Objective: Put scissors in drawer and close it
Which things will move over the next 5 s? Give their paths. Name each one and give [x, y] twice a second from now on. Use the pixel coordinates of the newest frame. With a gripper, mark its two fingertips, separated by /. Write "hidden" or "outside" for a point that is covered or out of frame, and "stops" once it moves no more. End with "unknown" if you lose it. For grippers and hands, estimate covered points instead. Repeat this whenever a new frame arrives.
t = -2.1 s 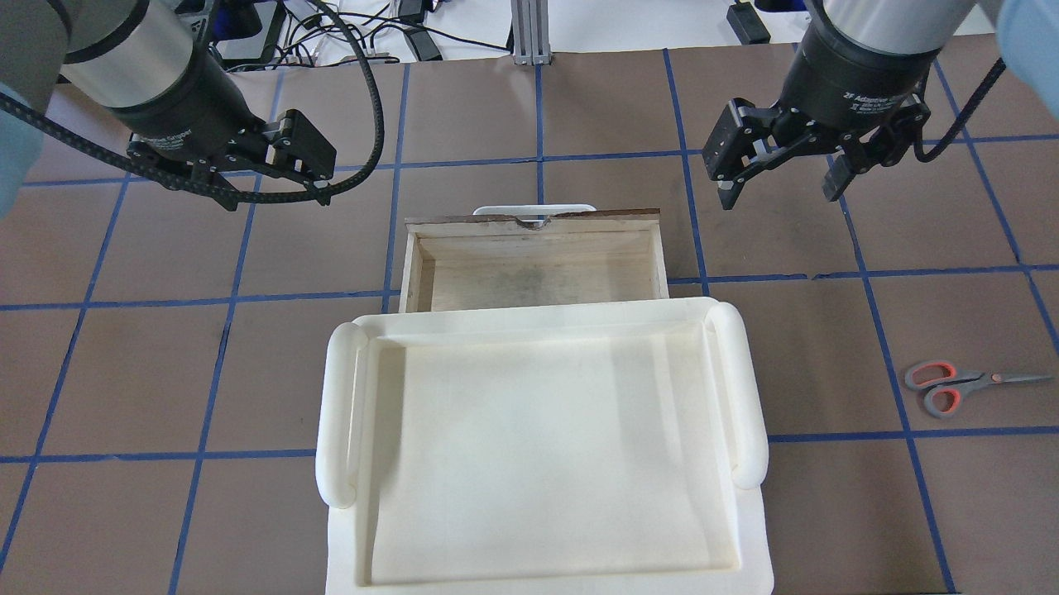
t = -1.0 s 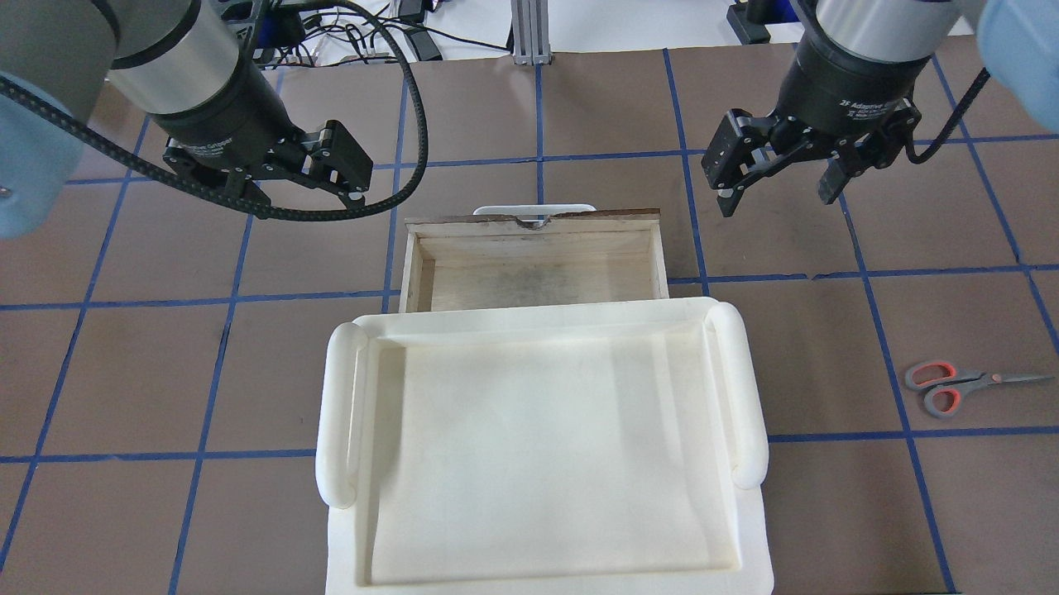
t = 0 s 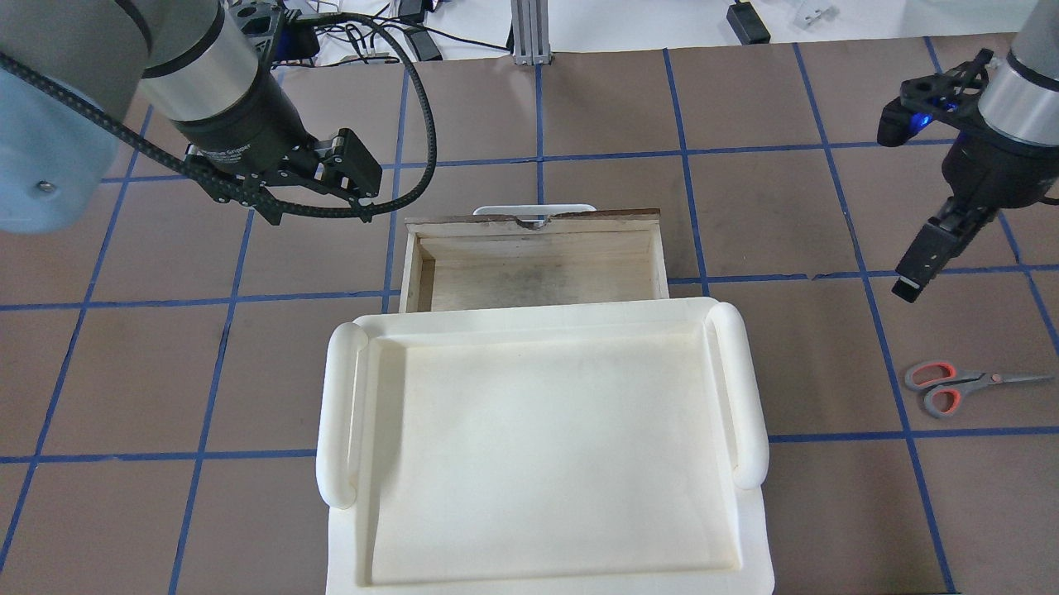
scissors with orange and grey handles: [968, 385] [968, 385] [968, 385] [968, 385] [969, 386] [973, 392] [979, 392] [986, 368] [973, 285] [899, 223] [742, 227]
robot's left gripper: [284, 217]/[367, 214] [283, 213]/[365, 213] [285, 226]/[367, 226] [288, 240]/[368, 242] [287, 237]/[366, 239] [291, 226]/[369, 228] [295, 223]/[372, 225] [296, 219]/[373, 221] stops
robot's right gripper: [905, 290]/[953, 246] [1013, 351]/[1011, 289] [1030, 403]/[1006, 339] [1017, 414]/[989, 353] [1009, 417]/[982, 362] [998, 411]/[979, 374] [996, 402]/[985, 378] [1004, 372]/[993, 348] [991, 293]/[978, 269] [915, 230]/[903, 205] [759, 234]/[750, 207]

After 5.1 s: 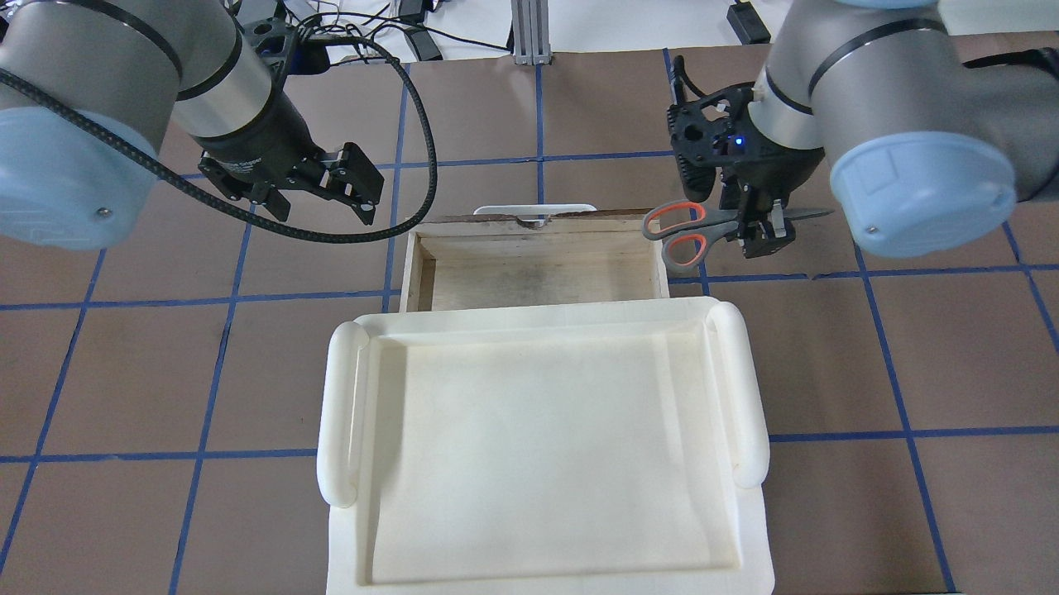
scissors with orange and grey handles: [723, 228] [608, 252] [550, 270] [525, 284] [525, 295] stops
robot's left gripper: [291, 214]/[369, 217] [289, 215]/[367, 218] [273, 215]/[353, 220] [273, 220]/[352, 224] [265, 237]/[344, 239] [262, 232]/[342, 235] [264, 207]/[347, 204] [295, 192]/[378, 184] [322, 194]/[404, 183] [350, 198]/[430, 183] [381, 200]/[460, 185]
robot's right gripper: [740, 238]/[732, 210] [616, 262]/[610, 235] [551, 284]/[547, 259] [537, 297]/[535, 274] [532, 303]/[531, 278] [534, 297]/[533, 238] [599, 235]/[606, 167] [708, 207]/[743, 141] [721, 187]/[796, 141] [719, 171]/[816, 156] [722, 189]/[822, 190]

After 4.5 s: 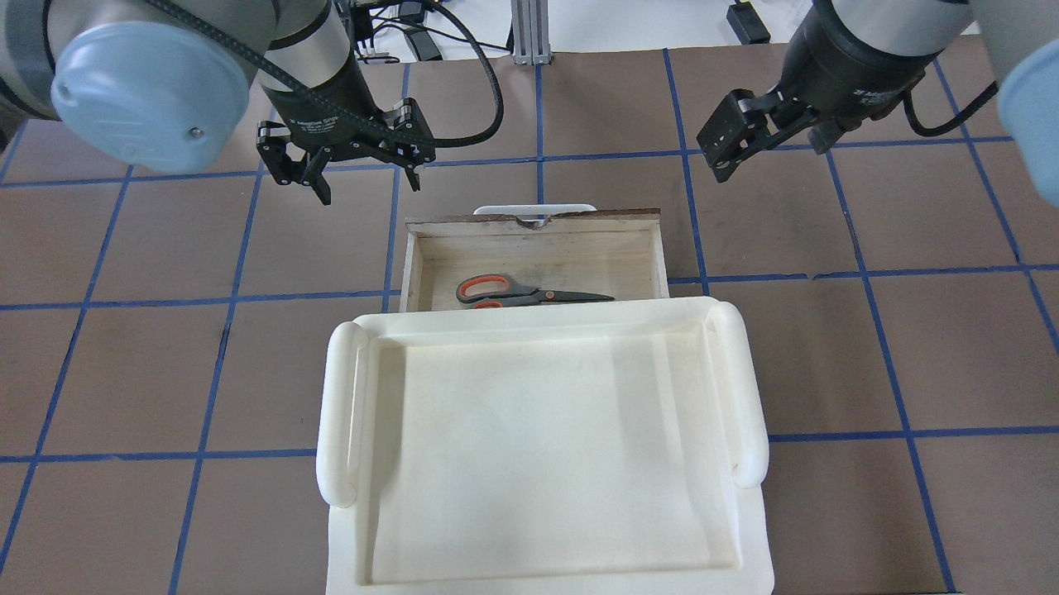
robot's left gripper: [351, 197]/[431, 183] [382, 200]/[460, 185] [403, 205]/[479, 187] [415, 210]/[489, 188] [444, 220]/[513, 190] [468, 242]/[532, 209] [471, 243]/[535, 210] [481, 254]/[542, 220] [481, 280]/[539, 244] [481, 299]/[538, 264] [486, 302]/[541, 266]
robot's right gripper: [719, 171]/[816, 157] [722, 190]/[823, 191] [722, 198]/[823, 196] [720, 199]/[821, 197] [721, 200]/[821, 197] [730, 216]/[834, 214] [757, 257]/[873, 254] [761, 271]/[875, 270] [758, 271]/[868, 269] [744, 198]/[852, 197] [735, 169]/[840, 167]

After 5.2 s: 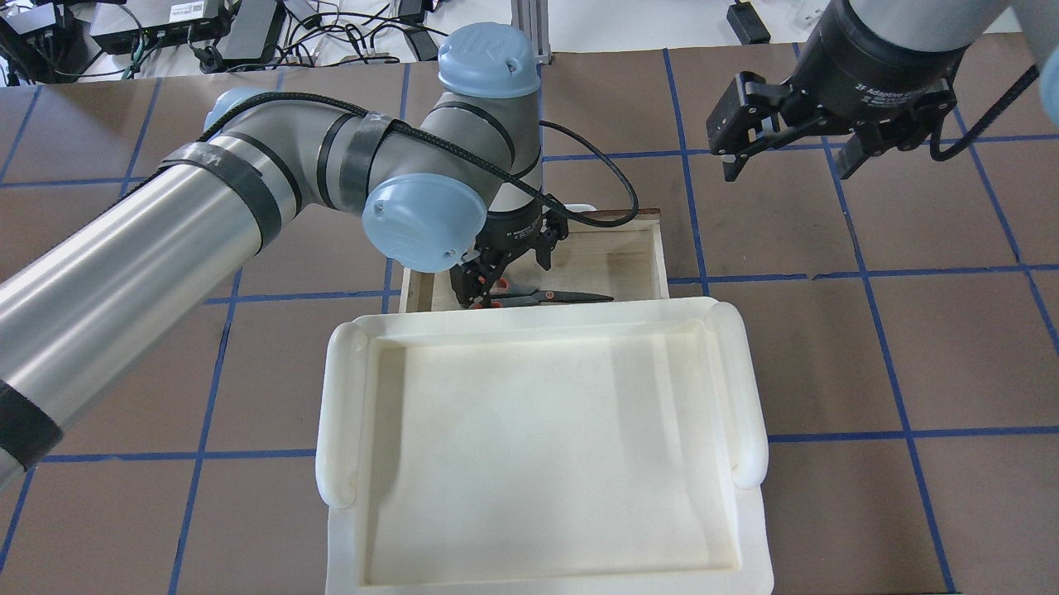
robot's left gripper: [487, 303]/[541, 267] [489, 302]/[542, 265] [492, 303]/[545, 266] [490, 279]/[548, 242] [491, 194]/[560, 167] [485, 158]/[553, 146] [490, 164]/[554, 158] [490, 198]/[553, 195] [497, 217]/[560, 214] [492, 226]/[557, 222] [490, 231]/[556, 227]
robot's right gripper: [732, 171]/[836, 168] [729, 173]/[831, 170] [730, 176]/[831, 173] [729, 185]/[829, 182] [724, 205]/[819, 201] [724, 210]/[819, 206] stops

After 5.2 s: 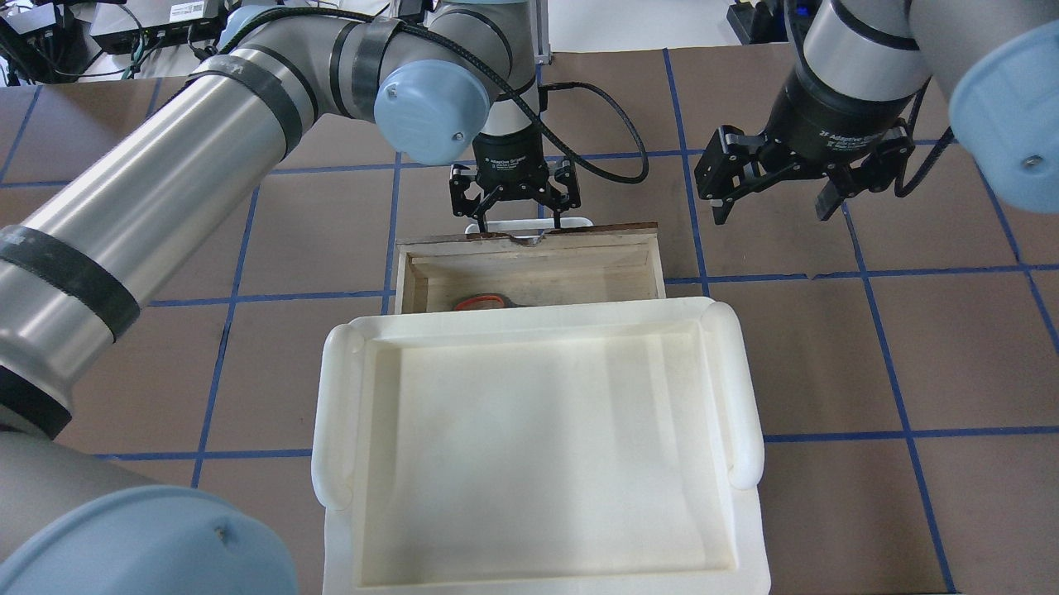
wooden drawer with white handle: [529, 291] [528, 302] [528, 316] [528, 334] [528, 350] hidden hidden hidden hidden hidden hidden
robot's left gripper: [488, 233]/[555, 229] [481, 246]/[548, 242] [474, 263]/[543, 258] [469, 281]/[540, 275] [463, 301]/[535, 295] [459, 329]/[533, 323] [456, 345]/[532, 339] [462, 354]/[538, 348] [460, 342]/[537, 335] [446, 300]/[524, 292] [386, 215]/[468, 207]

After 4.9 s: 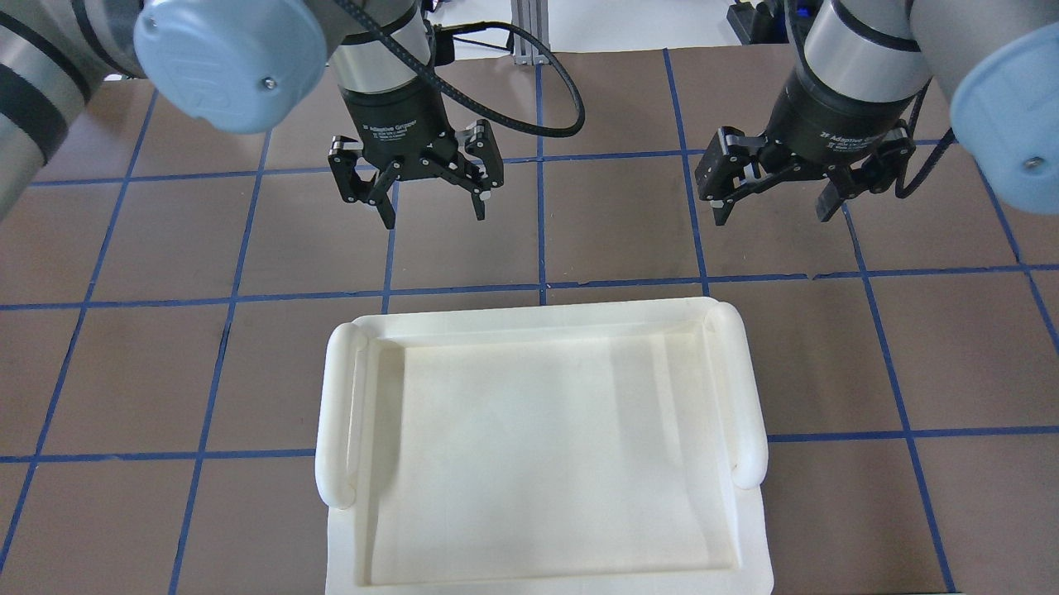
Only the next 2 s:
robot's left gripper: [398, 228]/[480, 219] [313, 170]/[400, 165] [238, 145]/[328, 141] [228, 144]/[316, 137] [222, 143]/[311, 139]

